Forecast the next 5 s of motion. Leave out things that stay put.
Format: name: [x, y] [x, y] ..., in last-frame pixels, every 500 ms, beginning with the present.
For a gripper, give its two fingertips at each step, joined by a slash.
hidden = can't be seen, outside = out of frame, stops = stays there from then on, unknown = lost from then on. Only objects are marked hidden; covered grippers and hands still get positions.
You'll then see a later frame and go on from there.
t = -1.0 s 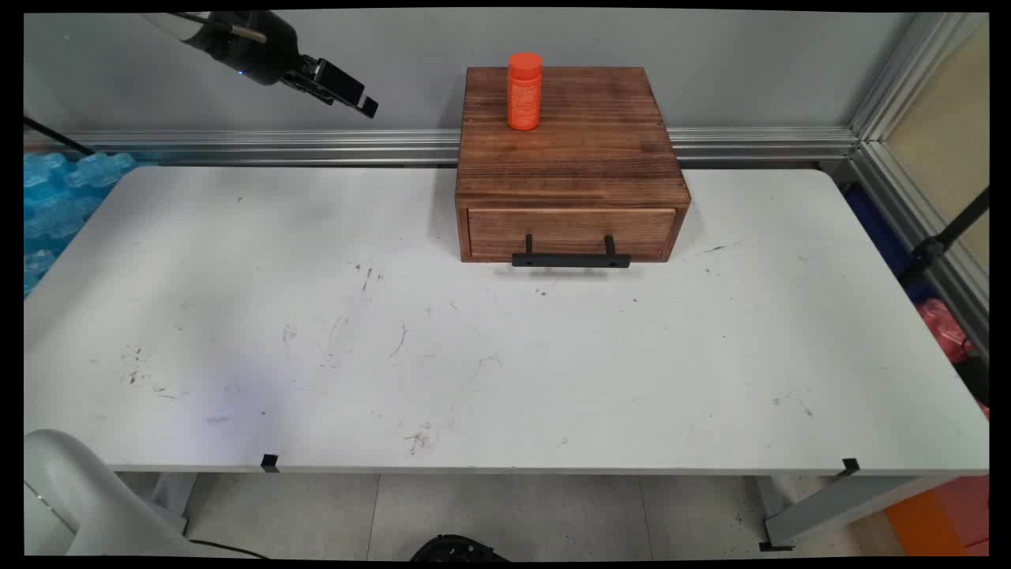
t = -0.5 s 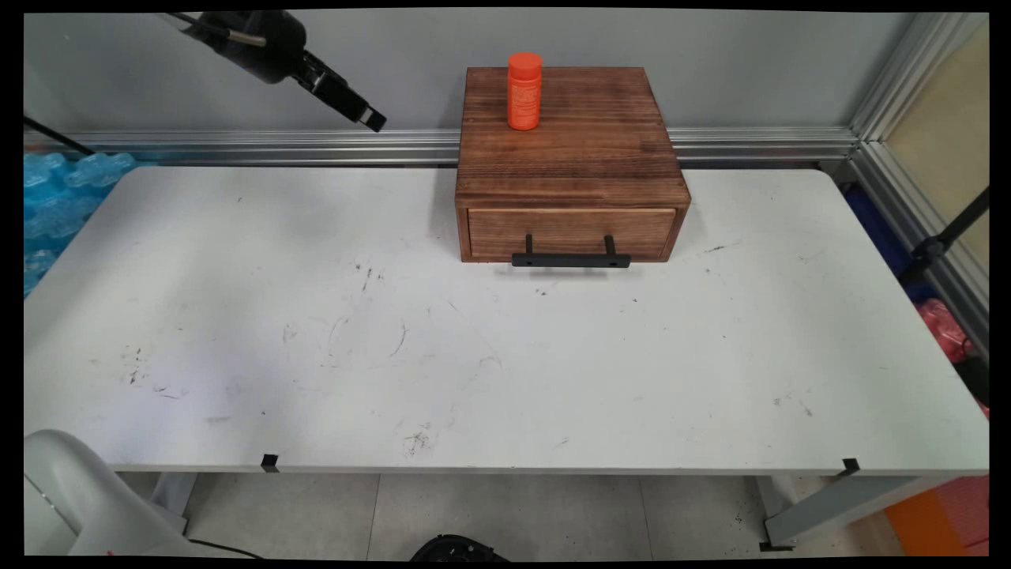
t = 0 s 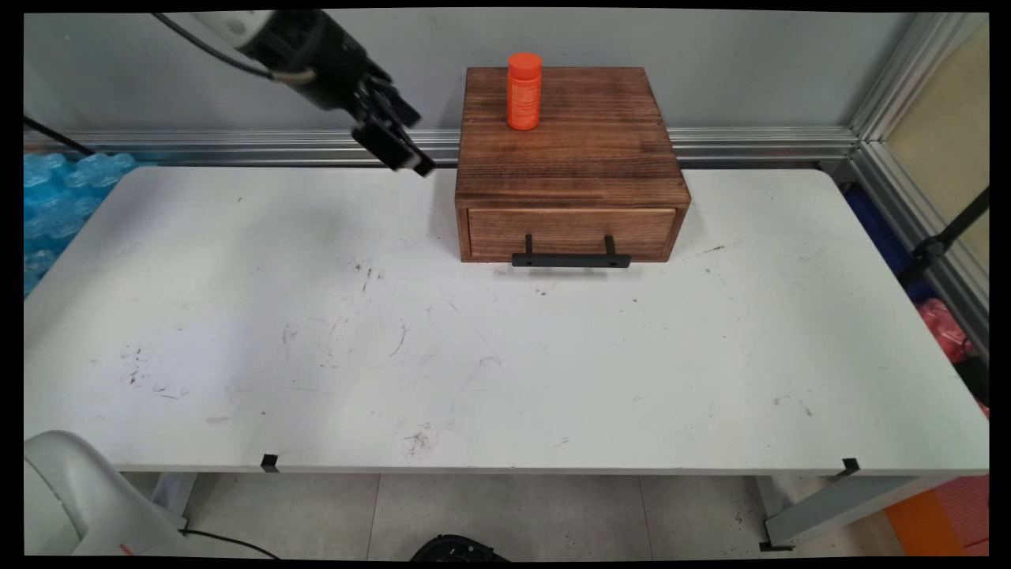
wooden drawer with black handle: [566, 187] [566, 187] [566, 187] [566, 187] [566, 187] [566, 188] [566, 198] [568, 209] [570, 224] [572, 240] [575, 258]
black robot gripper: [427, 171]/[415, 119] [472, 209]/[468, 153] [518, 247]/[520, 187] [539, 281]/[545, 221] [550, 306]/[553, 248] [553, 317]/[553, 260] [557, 333]/[555, 275] [559, 350]/[556, 289] [560, 371]/[556, 308] [559, 397]/[555, 328] [558, 426]/[554, 352]

